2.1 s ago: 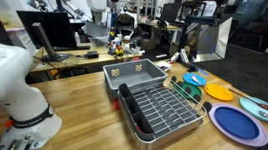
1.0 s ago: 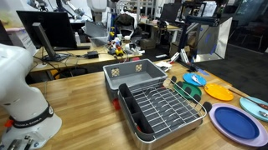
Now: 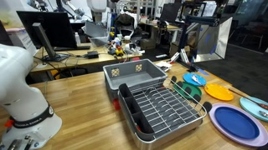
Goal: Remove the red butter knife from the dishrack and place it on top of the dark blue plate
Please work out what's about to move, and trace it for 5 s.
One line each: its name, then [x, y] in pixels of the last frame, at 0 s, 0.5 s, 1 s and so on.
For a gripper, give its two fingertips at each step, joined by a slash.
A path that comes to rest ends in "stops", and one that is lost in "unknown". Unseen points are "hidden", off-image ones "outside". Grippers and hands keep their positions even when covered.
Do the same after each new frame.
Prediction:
black robot gripper: outside [251, 68]/[258, 61] [227, 69]/[235, 61] [197, 70]/[207, 62] [171, 74]/[183, 65] [151, 83]/[163, 73] [131, 91]/[143, 81] [122, 99]/[134, 88] [123, 106]/[134, 94] [121, 109]/[131, 97] [120, 110]/[129, 98]

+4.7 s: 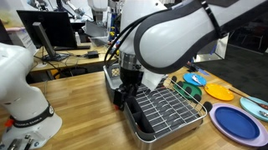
butter knife with red handle: [133, 119] [133, 119] [133, 119] [133, 119] [133, 119] [133, 119] [134, 118] [135, 113] [137, 105] [140, 94] [151, 78]
black robot gripper: [120, 110]/[130, 98] [120, 110]/[129, 99] [119, 109]/[128, 99] [121, 108]/[127, 101] [122, 107]/[126, 102] [124, 105]/[126, 104] [125, 104]/[126, 102] [127, 96]/[129, 95] [131, 86]/[133, 85] [137, 74]/[140, 73] [151, 59]/[154, 58]

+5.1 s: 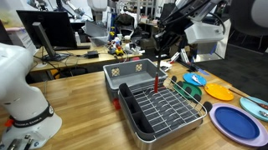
butter knife with red handle: [157, 72] [183, 62] [223, 70] [231, 76] [240, 82] [250, 86] [259, 89] hidden [256, 100] stops
black robot gripper: [158, 52]/[161, 52] [184, 47]/[187, 46] [222, 52]/[225, 51] [229, 57]/[232, 56] [236, 61]/[240, 60] [245, 65]/[248, 64] [252, 68]/[255, 67] [255, 73]/[258, 72] [245, 82]/[247, 80] [241, 84]/[243, 82] [241, 84]/[244, 83]

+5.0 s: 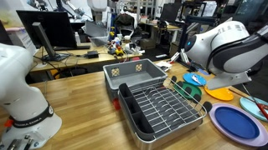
butter knife with red handle: [255, 101] [259, 110] [260, 116] [257, 119] [255, 121] [252, 121] [249, 122] [247, 124] [244, 127] stops
black robot gripper: [241, 84]/[244, 83] [245, 95]/[248, 93] [245, 101]/[247, 100] [241, 105]/[244, 103] [239, 107]/[241, 105] [236, 107]/[238, 105] [234, 107]/[236, 105] [231, 109]/[237, 104] [223, 104]/[237, 96] [226, 100]/[242, 93] [233, 96]/[250, 92]

